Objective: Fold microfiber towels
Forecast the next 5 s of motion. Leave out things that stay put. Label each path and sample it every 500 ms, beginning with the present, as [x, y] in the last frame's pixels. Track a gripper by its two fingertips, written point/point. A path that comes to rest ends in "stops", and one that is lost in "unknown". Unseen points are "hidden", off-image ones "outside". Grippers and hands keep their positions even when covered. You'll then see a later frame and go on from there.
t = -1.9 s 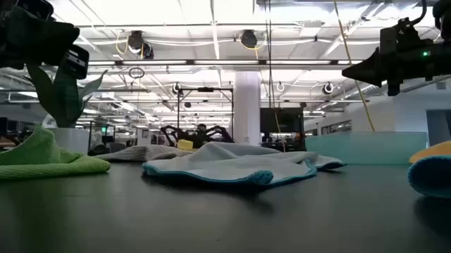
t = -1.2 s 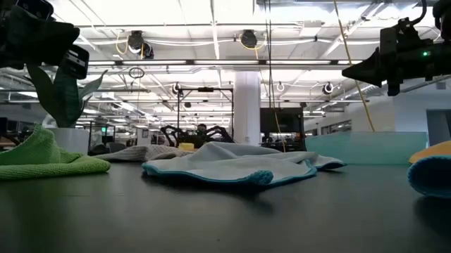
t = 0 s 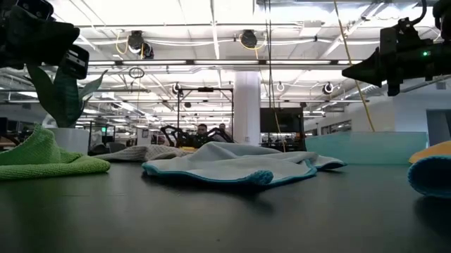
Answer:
gray towel with teal trim: [241, 162] [241, 162] [241, 162] [241, 162] [241, 162] [241, 162] [241, 162] [241, 162] [247, 153] [255, 134] [261, 143]
left gripper: [80, 31]/[76, 30] [80, 31]/[76, 29] [80, 30]/[76, 29] [80, 30]/[76, 29] [80, 30]/[76, 29] [80, 30]/[76, 29] [80, 30]/[77, 29] [80, 30]/[77, 29] [80, 30]/[77, 29] [80, 30]/[77, 29] [122, 44]/[119, 41]
right gripper: [342, 74]/[342, 71] [334, 63]/[335, 60] [326, 53]/[328, 50] [308, 87]/[313, 86] [290, 121]/[297, 121] [285, 140]/[293, 141] [288, 149]/[296, 149] [290, 159]/[299, 157] [272, 101]/[278, 99] [304, 57]/[309, 53] [338, 88]/[339, 83]

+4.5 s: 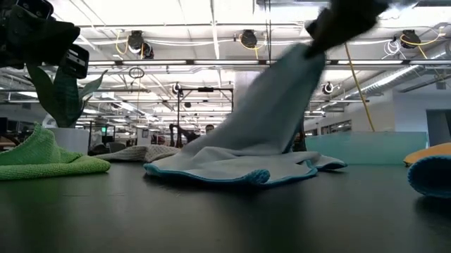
gray towel with teal trim: [255, 134] [261, 143] [268, 152] [273, 159] [273, 159] [272, 163] [271, 167] [271, 167] [271, 167] [271, 167] [255, 170]
left gripper: [80, 30]/[77, 29] [122, 44]/[119, 41] [163, 58]/[162, 54] [195, 82]/[198, 77] [185, 145]/[208, 142] [192, 108]/[207, 103] [204, 71]/[207, 65] [214, 115]/[215, 110] [221, 97]/[214, 89] [202, 145]/[220, 140] [183, 136]/[192, 132]
right gripper: [304, 57]/[309, 53] [338, 88]/[339, 83] [372, 119]/[370, 113] [398, 143]/[393, 137] [391, 140]/[386, 135] [391, 140]/[385, 133] [392, 140]/[385, 132] [391, 135]/[385, 128] [390, 134]/[384, 126] [388, 126]/[383, 120] [383, 127]/[377, 119]

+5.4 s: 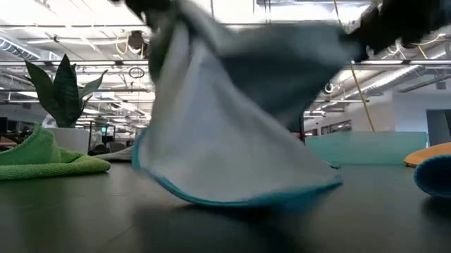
gray towel with teal trim: [236, 109] [173, 39] [302, 136] [325, 163] [324, 164] [318, 160] [287, 137] [256, 115] [242, 113] [240, 125] [238, 138]
left gripper: [167, 15]/[174, 11] outside [175, 51]/[178, 47] [203, 119]/[209, 115] [234, 145]/[242, 140] [259, 166]/[269, 160] outside outside outside outside [173, 89]/[178, 86]
right gripper: [345, 45]/[342, 39] outside [316, 10]/[316, 6] [333, 28]/[332, 23] [351, 34]/[349, 28] [365, 38]/[362, 32] outside outside outside outside [306, 104]/[302, 100]

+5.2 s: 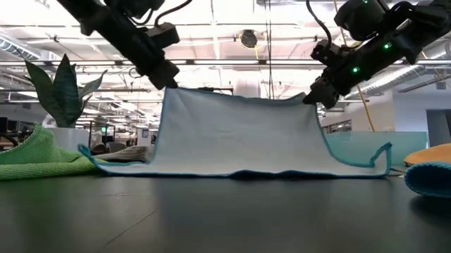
gray towel with teal trim: [237, 143] [238, 146] [239, 148] [238, 138] [234, 148] [235, 156] [236, 157] [236, 158] [234, 161] stops
left gripper: [173, 89]/[178, 86] [157, 88]/[161, 85] [142, 88]/[146, 83] [149, 84]/[153, 81] [155, 105]/[159, 102] [136, 117]/[141, 113] [121, 130]/[126, 126] [111, 142]/[116, 138] [111, 142]/[117, 138] [111, 142]/[118, 138] [119, 135]/[125, 131]
right gripper: [306, 104]/[302, 100] [329, 110]/[325, 106] [349, 114]/[345, 109] [321, 93]/[318, 90] [318, 116]/[314, 112] [348, 134]/[344, 129] [358, 138]/[353, 133] [362, 140]/[355, 135] [371, 142]/[354, 137] [380, 143]/[354, 139] [381, 136]/[356, 131]

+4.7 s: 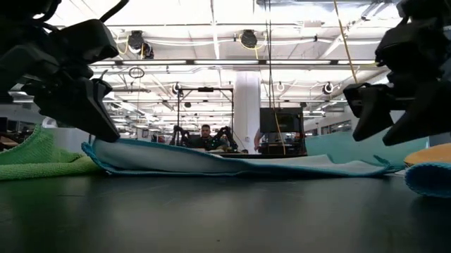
gray towel with teal trim: [233, 164] [236, 159] [240, 155] [238, 143] [236, 144] [236, 143] [237, 153] [240, 159] [239, 163] stops
left gripper: [114, 142]/[120, 138] [124, 130]/[129, 125] [133, 117]/[138, 113] [149, 106]/[154, 103] [153, 104]/[157, 101] [151, 101]/[156, 98] [145, 121]/[150, 118] [123, 139]/[129, 135] [107, 165]/[113, 161] [98, 173]/[105, 168] [116, 160]/[123, 155]
right gripper: [386, 145]/[355, 140] [377, 128]/[357, 124] [367, 112]/[359, 107] [321, 103]/[317, 98] [309, 102]/[306, 97] [315, 102]/[311, 98] [332, 127]/[328, 123] [365, 134]/[360, 129] [380, 155]/[375, 150] [390, 160]/[381, 155] [386, 157]/[369, 150]

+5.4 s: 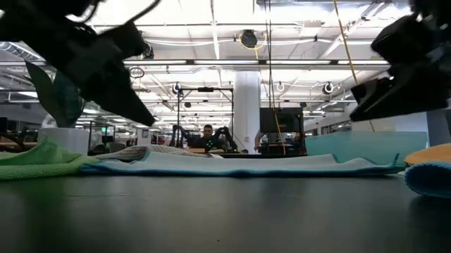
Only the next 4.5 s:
gray towel with teal trim: [241, 166] [246, 166] [251, 166] [248, 166] [247, 167] [245, 166] [242, 166] [238, 167] [224, 168] [204, 171]
left gripper: [150, 126]/[155, 121] [158, 136]/[162, 132] [166, 146]/[169, 143] [158, 155]/[163, 151] [189, 148]/[193, 145] [173, 148]/[177, 145] [166, 138]/[170, 134] [160, 169]/[165, 166] [187, 143]/[192, 140] [164, 167]/[170, 164]
right gripper: [352, 121]/[349, 116] [341, 131]/[338, 126] [331, 141]/[327, 137] [331, 159]/[327, 156] [311, 150]/[308, 146] [290, 156]/[287, 153] [281, 147]/[278, 144] [285, 165]/[281, 162] [292, 162]/[287, 157] [292, 165]/[288, 162]

